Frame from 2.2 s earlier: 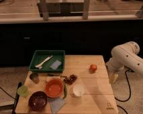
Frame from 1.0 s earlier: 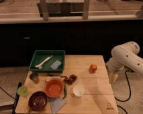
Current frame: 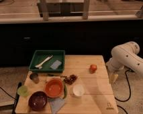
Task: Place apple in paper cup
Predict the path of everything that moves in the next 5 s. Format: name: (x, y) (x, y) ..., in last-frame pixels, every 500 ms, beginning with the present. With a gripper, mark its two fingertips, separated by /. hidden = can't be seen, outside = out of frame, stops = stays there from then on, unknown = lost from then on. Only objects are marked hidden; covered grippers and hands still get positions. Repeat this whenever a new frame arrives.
robot's right gripper: (111, 83)/(107, 67) (111, 83)/(107, 67) (111, 83)/(107, 67) (111, 83)/(107, 67) (111, 83)/(107, 67) (111, 83)/(107, 67) (108, 80)/(103, 64) (106, 78)/(101, 63) (106, 77)/(100, 63) (105, 76)/(99, 62) (106, 75)/(99, 61)

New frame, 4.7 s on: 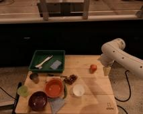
robot's right gripper: (106, 75)/(99, 62) (106, 75)/(99, 61) (105, 74)/(98, 61) (104, 74)/(97, 62) (103, 74)/(96, 62) (102, 75)/(95, 62) (101, 75)/(94, 63) (101, 75)/(94, 63) (100, 75)/(93, 64) (100, 75)/(92, 64) (100, 75)/(92, 65)

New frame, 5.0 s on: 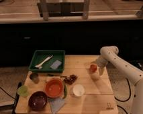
red apple: (93, 68) (94, 68) (94, 68) (94, 68) (95, 69) (95, 69) (95, 69) (96, 69) stops
robot's right gripper: (100, 75)/(92, 65) (100, 76)/(92, 65) (100, 76)/(91, 65) (101, 76)/(91, 66) (101, 77)/(91, 67) (101, 77)/(91, 67) (101, 77)/(91, 68) (101, 78)/(91, 68) (101, 78)/(91, 69) stops

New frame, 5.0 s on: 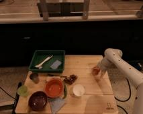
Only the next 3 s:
red apple: (96, 70) (97, 70) (97, 70) (97, 69) (97, 70) (98, 70) (99, 69)
robot's right gripper: (101, 79)/(92, 70) (100, 79)/(92, 71) (99, 76)/(90, 68) (100, 75)/(90, 65) (102, 76)/(93, 67) (100, 74)/(96, 70) (99, 71)/(98, 70)

